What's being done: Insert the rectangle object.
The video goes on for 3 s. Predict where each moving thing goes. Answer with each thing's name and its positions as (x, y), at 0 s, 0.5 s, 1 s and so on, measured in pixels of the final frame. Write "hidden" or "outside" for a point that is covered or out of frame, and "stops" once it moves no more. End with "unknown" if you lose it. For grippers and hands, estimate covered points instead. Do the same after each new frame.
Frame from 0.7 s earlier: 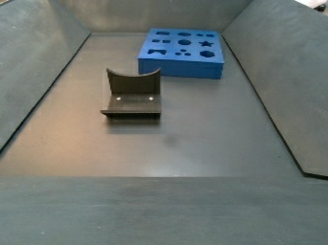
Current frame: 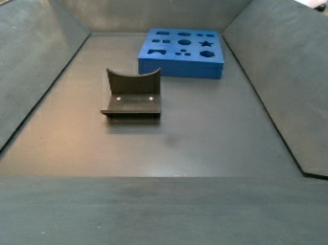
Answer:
light blue rectangular peg: hidden hidden hidden (171, 4) (168, 10) (164, 17) (163, 16)

